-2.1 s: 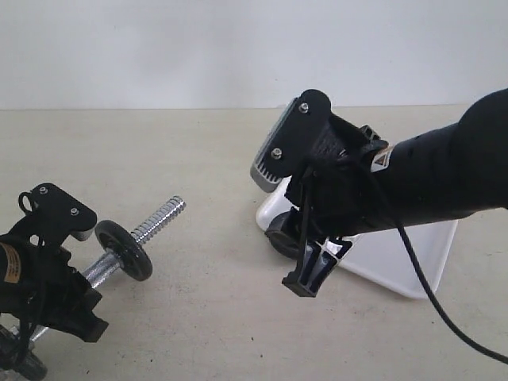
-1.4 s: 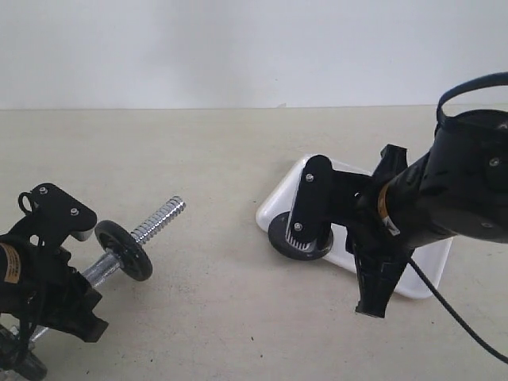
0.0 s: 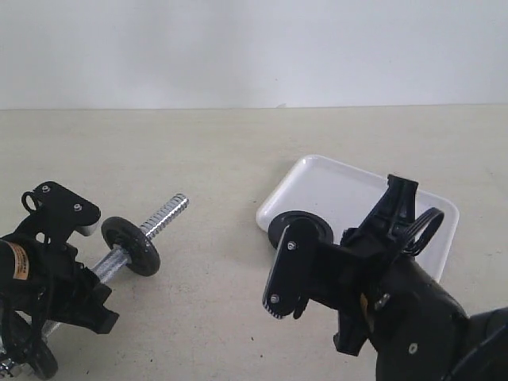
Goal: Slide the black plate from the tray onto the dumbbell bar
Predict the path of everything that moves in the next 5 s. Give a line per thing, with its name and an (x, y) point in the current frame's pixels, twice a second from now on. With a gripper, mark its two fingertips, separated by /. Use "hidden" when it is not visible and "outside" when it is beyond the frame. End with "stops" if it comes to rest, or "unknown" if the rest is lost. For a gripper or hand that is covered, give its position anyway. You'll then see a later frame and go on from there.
robot's right gripper: (348, 236)/(348, 236) (339, 261)/(339, 260) (308, 295)/(309, 289) (309, 319)/(319, 268) (330, 309)/(340, 264) (297, 305)/(308, 259) (302, 301)/(313, 256) (301, 301)/(313, 257) (300, 301)/(313, 256) (289, 292)/(303, 249) (306, 276)/(321, 236)

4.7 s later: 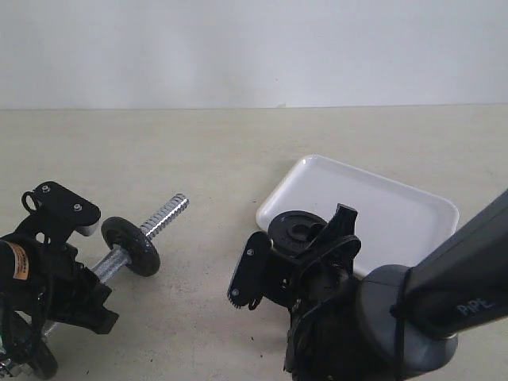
black weight plate: (301, 235) (301, 235) (301, 232) (302, 230) (303, 229) (305, 227) (307, 226) (309, 225) (310, 224) hidden hidden
robot's right gripper: (306, 277)/(321, 237) (297, 272)/(311, 231) (303, 262)/(318, 222) (297, 258)/(312, 219) (295, 257)/(302, 237) (296, 252)/(299, 240) (299, 249)/(302, 237) (293, 226)/(296, 217) (293, 225)/(297, 216) (297, 201)/(302, 193) (325, 199)/(330, 192)

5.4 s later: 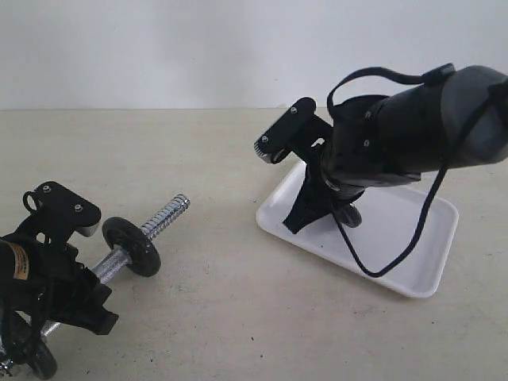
black weight plate: (338, 208) (361, 215) (356, 204) (349, 197) (330, 189) (311, 177) (300, 170) (283, 170) (268, 169) (277, 164) (292, 164)
chrome dumbbell bar with plates: (84, 290) (84, 290) (85, 284) (85, 279) (97, 270) (109, 264) (109, 264) (109, 264) (124, 267) (142, 267) (146, 266)
robot's left gripper: (91, 284)/(106, 295) (91, 284)/(106, 295) (91, 282)/(105, 294) (91, 272)/(105, 284) (109, 257)/(122, 270) (122, 252)/(134, 265) (122, 252)/(134, 265) (122, 253)/(134, 266) (133, 259)/(145, 273) (169, 245)/(180, 260) (164, 252)/(175, 267)
robot's right gripper: (324, 191)/(330, 184) (344, 200)/(350, 194) (343, 202)/(349, 196) (338, 176)/(344, 170) (307, 159)/(314, 154) (305, 162)/(312, 157) (286, 145)/(293, 140) (275, 153)/(282, 148) (256, 137)/(263, 133) (261, 143)/(268, 139) (282, 144)/(289, 139)

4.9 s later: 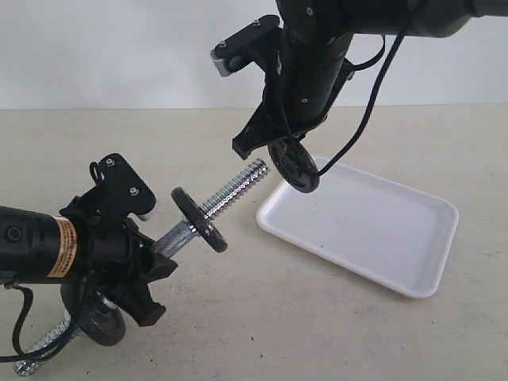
black weight plate: (294, 164) (288, 167) (281, 165) (274, 161) (267, 157) (270, 164) (270, 167) (273, 168) (274, 169) (271, 171) (262, 173)
robot's right gripper: (283, 144)/(290, 139) (279, 147)/(286, 142) (269, 152)/(276, 148) (264, 153)/(272, 149) (259, 137)/(267, 133) (262, 143)/(269, 139) (258, 147)/(265, 142) (263, 147)/(270, 141) (263, 147)/(271, 142) (260, 150)/(267, 145) (254, 148)/(261, 143)

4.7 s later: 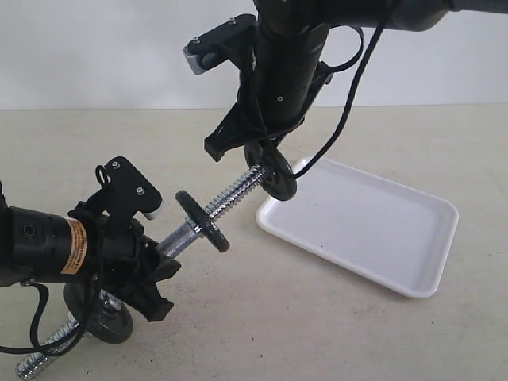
black weight plate: (270, 170) (256, 175) (232, 194) (203, 234) (190, 233) (147, 219) (152, 202) (177, 181) (199, 171) (220, 164) (241, 158)
chrome dumbbell bar with plates: (148, 267) (148, 267) (148, 265) (131, 279) (122, 281) (115, 278) (131, 260) (159, 237) (181, 224) (202, 215) (222, 205)
robot's left gripper: (167, 252)/(178, 266) (166, 253)/(177, 267) (166, 252)/(178, 266) (152, 262)/(163, 276) (136, 267)/(149, 280) (120, 276)/(139, 275) (132, 259)/(150, 257) (166, 231)/(183, 229) (195, 209)/(211, 206) (234, 198)/(249, 196) (235, 197)/(250, 196)
robot's right gripper: (258, 150)/(266, 144) (246, 153)/(253, 148) (215, 173)/(222, 168) (151, 189)/(201, 157) (226, 121)/(245, 104) (295, 87)/(298, 84) (298, 79)/(301, 75) stops

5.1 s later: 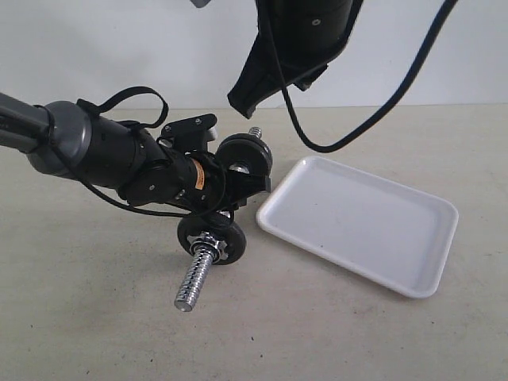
black weight plate: (245, 156) (245, 156) (283, 164) (290, 166) stops
chrome dumbbell bar with plates: (226, 203) (226, 203) (270, 210) (288, 214) stops
white tray: (359, 225) (359, 225) (383, 233) (394, 236) stops
robot's left gripper: (235, 197)/(250, 196) (234, 197)/(250, 196) (268, 143)/(285, 141) (268, 143)/(285, 141) (246, 133)/(250, 134) outside outside outside outside outside outside
robot's right gripper: (301, 79)/(304, 75) (301, 79)/(304, 76) (300, 80)/(303, 77) (300, 80)/(303, 77) (314, 59)/(317, 55) outside outside (423, 251)/(427, 247) (416, 317)/(419, 313) (419, 345)/(422, 341) (420, 347)/(422, 344)

